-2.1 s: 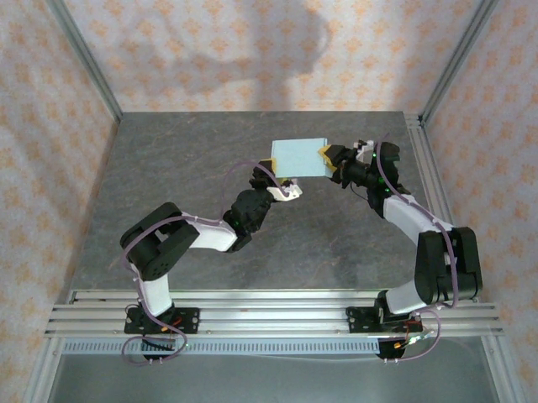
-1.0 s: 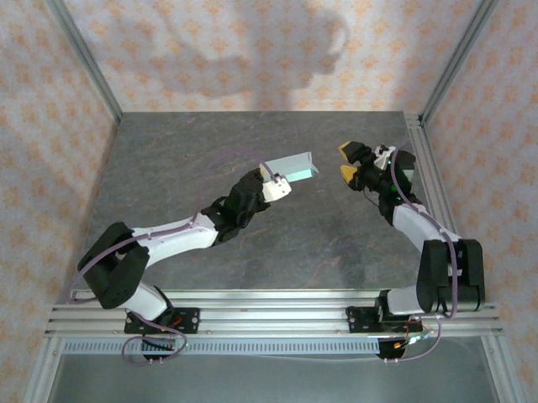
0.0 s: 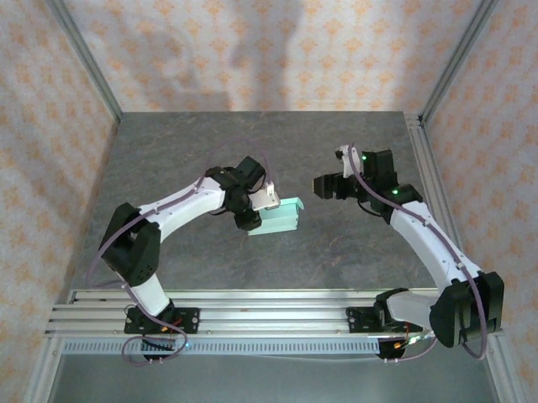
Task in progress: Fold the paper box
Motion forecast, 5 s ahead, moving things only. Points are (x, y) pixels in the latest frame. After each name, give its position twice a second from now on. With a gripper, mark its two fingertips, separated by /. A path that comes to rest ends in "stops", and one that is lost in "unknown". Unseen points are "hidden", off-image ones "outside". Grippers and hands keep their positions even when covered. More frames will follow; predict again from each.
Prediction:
robot's left gripper: (251, 214)/(255, 224) (253, 214)/(257, 224) (253, 214)/(257, 224) (253, 215)/(257, 224) (254, 214)/(259, 224) (256, 214)/(260, 224) (257, 214)/(261, 224) (249, 206)/(263, 231) (234, 191)/(259, 208) (242, 201)/(252, 205) (247, 202)/(253, 205)
robot's right gripper: (315, 183)/(332, 179) (305, 200)/(313, 195) (301, 201)/(305, 199) (302, 201)/(302, 201) (303, 201)/(303, 201) (305, 201)/(305, 201) stops

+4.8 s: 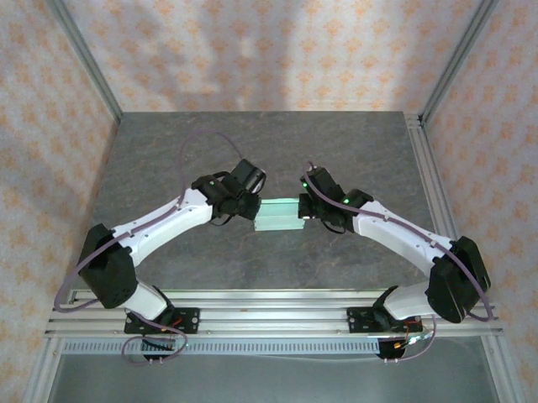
robot's left gripper: (245, 202)/(253, 205) (251, 203)/(252, 203) (253, 205)/(253, 205) (254, 207)/(255, 207) (255, 209)/(255, 209) (255, 209)/(255, 209) (246, 212)/(266, 214) (241, 206)/(267, 204) (250, 206)/(261, 204) (256, 208)/(262, 206) (259, 208)/(262, 207)
robot's right gripper: (307, 203)/(307, 203) (307, 203)/(307, 203) (307, 203)/(307, 203) (307, 206)/(307, 206) (303, 203)/(319, 202) (302, 193)/(321, 195) (304, 199)/(321, 203) (301, 198)/(317, 202) (300, 199)/(316, 203) (297, 200)/(313, 203) (304, 200)/(316, 203)

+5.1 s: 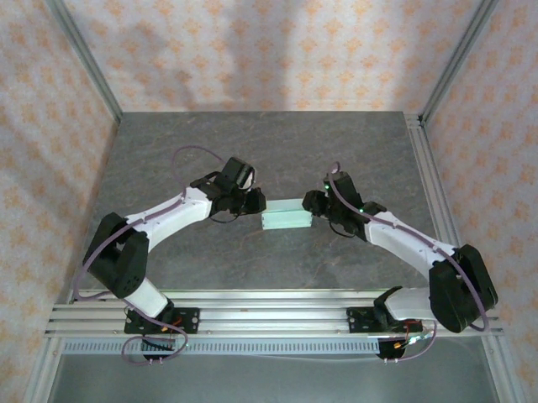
light blue paper box: (287, 214) (287, 212) (287, 211) (288, 211) (290, 209) (291, 212) (293, 215) (293, 215) (294, 215) (294, 215) (303, 197)
robot's left gripper: (260, 207)/(263, 207) (261, 204)/(263, 204) (261, 202)/(267, 201) (265, 204)/(268, 204) (269, 201)/(270, 201) (267, 206)/(275, 205) (259, 207)/(278, 207) (201, 206)/(228, 195) (196, 214)/(221, 202) (197, 216)/(222, 203) (198, 219)/(223, 206)
robot's right gripper: (307, 200)/(317, 204) (312, 200)/(312, 201) (310, 197)/(311, 198) (313, 202)/(313, 202) (314, 200)/(314, 200) (310, 205)/(318, 205) (303, 198)/(325, 193) (283, 210)/(299, 188) (273, 213)/(279, 187) (273, 213)/(275, 201) (280, 198)/(282, 188)

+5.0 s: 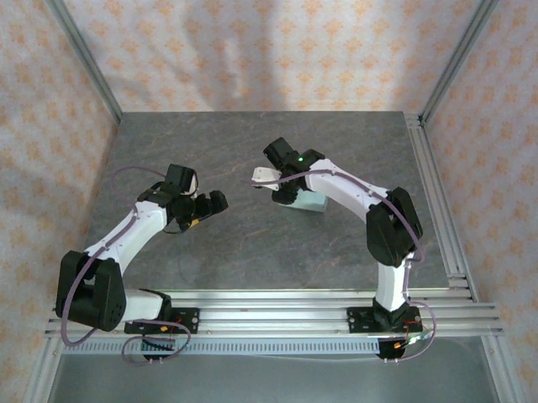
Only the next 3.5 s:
light blue paper box: (303, 197) (302, 183) (297, 183) (291, 186) (285, 190) stops
robot's left gripper: (198, 219)/(223, 206) (198, 219)/(223, 206) (198, 219)/(223, 207) (198, 218)/(223, 207) (187, 194)/(213, 188) (169, 189)/(200, 189) (164, 192)/(194, 191) (164, 190)/(193, 189)
robot's right gripper: (280, 197)/(282, 187) (279, 177)/(281, 168) (264, 189)/(267, 179) (262, 202)/(270, 176) (286, 189)/(310, 172) (355, 180)/(385, 182) (359, 187)/(388, 192) (361, 184)/(389, 189)

